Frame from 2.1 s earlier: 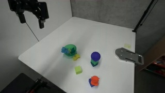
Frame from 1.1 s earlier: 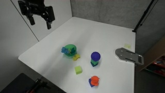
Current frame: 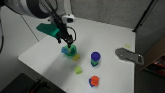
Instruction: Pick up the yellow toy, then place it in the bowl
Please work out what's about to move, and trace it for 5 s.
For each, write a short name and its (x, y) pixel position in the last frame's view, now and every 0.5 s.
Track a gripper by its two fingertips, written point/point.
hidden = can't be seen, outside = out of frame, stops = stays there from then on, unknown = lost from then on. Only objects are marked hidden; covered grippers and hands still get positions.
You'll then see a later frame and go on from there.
green bowl: (70, 50) (70, 50) (70, 50) (70, 50) (70, 50) (70, 50) (70, 50) (70, 50) (69, 50) (67, 50) (66, 50)
light blue toy: (65, 50) (65, 50) (65, 50) (65, 50) (65, 50) (65, 50) (65, 50) (65, 50) (64, 50) (62, 50) (61, 50)
gripper: (69, 48)/(60, 44) (72, 52)/(65, 47) (76, 53)/(69, 48) (80, 54)/(74, 49) (83, 56)/(77, 51) (83, 56)/(78, 51) (83, 58)/(79, 53) (82, 58)/(79, 52) (80, 58)/(76, 52) (77, 58)/(73, 53) (78, 59)/(75, 53)

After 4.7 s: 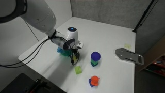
yellow toy: (76, 57) (76, 57) (76, 57) (78, 56) (78, 56) (78, 56) (78, 56) (79, 55) (76, 52) (72, 48) (69, 45)
gripper: (77, 58)/(73, 53) (79, 59)/(75, 54) (78, 58)/(77, 55) (79, 55)/(79, 55) (78, 51)/(78, 50) (79, 56)/(76, 51) (79, 60)/(75, 55) (78, 59)/(76, 56) (79, 54)/(78, 52) (77, 47)/(75, 45) (69, 48)/(68, 46)

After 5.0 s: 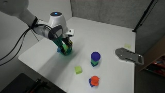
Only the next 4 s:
yellow toy: (69, 45) (67, 50) stops
gripper: (69, 48)/(68, 46) (65, 51)/(62, 48) (67, 51)/(62, 46) (73, 47)/(67, 43) (79, 42)/(71, 37) (82, 37)/(72, 33) (79, 30)/(67, 26) (73, 24)/(59, 19) unknown

